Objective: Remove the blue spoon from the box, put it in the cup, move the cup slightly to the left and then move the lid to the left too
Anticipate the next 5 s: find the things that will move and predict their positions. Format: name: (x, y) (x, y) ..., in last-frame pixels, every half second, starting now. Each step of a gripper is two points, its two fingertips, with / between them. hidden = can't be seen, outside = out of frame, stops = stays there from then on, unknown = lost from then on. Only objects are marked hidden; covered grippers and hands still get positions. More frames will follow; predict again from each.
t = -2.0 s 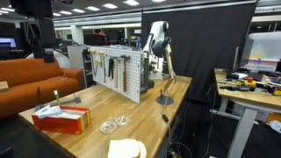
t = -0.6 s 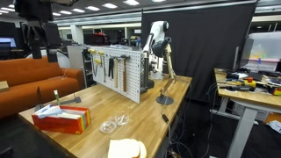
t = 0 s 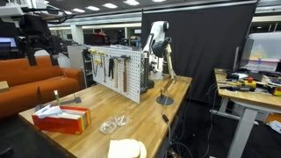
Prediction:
blue spoon: (49, 112) (49, 112) (49, 112) (49, 112) (49, 112) (50, 112) (51, 112) (53, 112) stops
gripper: (56, 65)/(35, 65) (56, 64)/(35, 64) (56, 80)/(33, 82) (63, 92)/(42, 96) (63, 93)/(43, 97) (64, 110)/(45, 113) (71, 108)/(53, 112) (70, 107)/(52, 112) (70, 106)/(52, 111) (75, 105)/(57, 110) (76, 104)/(58, 109)

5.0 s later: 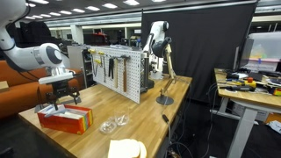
blue spoon: (54, 112) (54, 112) (54, 112) (54, 112) (54, 112) (54, 113) (55, 112) (60, 103) (67, 95) (78, 91) (91, 93)
gripper: (76, 104)/(58, 109) (72, 106)/(54, 110) (68, 107)/(49, 111) (64, 111)/(51, 114) (62, 113)/(50, 114) (56, 114)/(49, 114) (54, 114)/(51, 115) (59, 108)/(58, 108) (65, 93)/(65, 93) (77, 93)/(76, 93) (89, 96)/(89, 96)

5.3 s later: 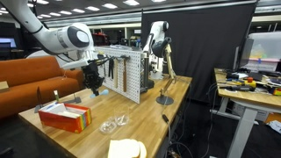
blue spoon: (100, 93) (100, 95) (101, 96) (102, 98) (110, 104) (115, 107) (120, 115) stops
gripper: (97, 95)/(97, 95) (94, 97)/(94, 97) (93, 97)/(93, 96) (98, 100)/(98, 100) (110, 106)/(110, 106) (111, 107)/(110, 107) (113, 108)/(107, 107) (121, 98)/(110, 96) (126, 84)/(115, 84) (126, 89)/(115, 88) (131, 100)/(121, 99)

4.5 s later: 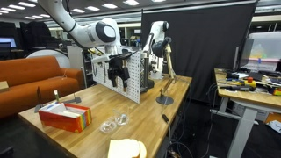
blue spoon: (120, 115) (120, 115) (120, 115) (120, 115) (120, 115) (120, 115) (121, 112) (115, 104) (102, 97) (89, 100) (86, 103)
clear plastic cup: (122, 116) (122, 116) (122, 116) (122, 116) (122, 116) (122, 116) (122, 114) (117, 107) (104, 100) (92, 101) (88, 104)
gripper: (126, 88)/(115, 87) (131, 100)/(121, 99) (134, 103)/(123, 102) (132, 107)/(121, 105) (131, 111)/(120, 109) (132, 115)/(125, 113) (128, 113)/(127, 113) (124, 107)/(124, 106) (110, 99)/(109, 99) (96, 98)/(96, 98) (98, 99)/(93, 99)

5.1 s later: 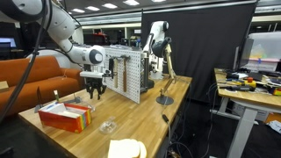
clear plastic lid: (108, 127) (108, 127) (108, 127) (108, 127) (108, 127) (108, 127) (108, 127) (108, 127) (108, 127) (106, 127) (103, 125)
gripper: (99, 100)/(92, 99) (101, 99)/(92, 98) (110, 97)/(98, 95) (109, 110)/(99, 107) (107, 125)/(101, 121) (105, 128)/(100, 123) (104, 128)/(99, 123) (105, 128)/(99, 123) (107, 126)/(102, 121) (111, 127)/(104, 122) (113, 128)/(106, 123)

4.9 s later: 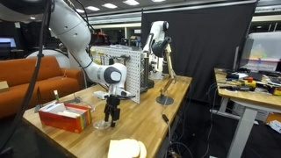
clear plastic lid: (102, 125) (104, 125) (105, 126) (106, 127) (107, 127) (107, 127) (107, 127) (108, 127) (108, 127) (108, 124) (108, 115)
gripper: (113, 127)/(106, 122) (112, 127)/(105, 122) (111, 122)/(104, 118) (112, 120)/(105, 116) (109, 123)/(103, 117) (108, 126)/(102, 120) (108, 128)/(102, 123) (108, 127)/(105, 124) (108, 126)/(106, 124) (107, 123)/(105, 121) (107, 113)/(106, 112)

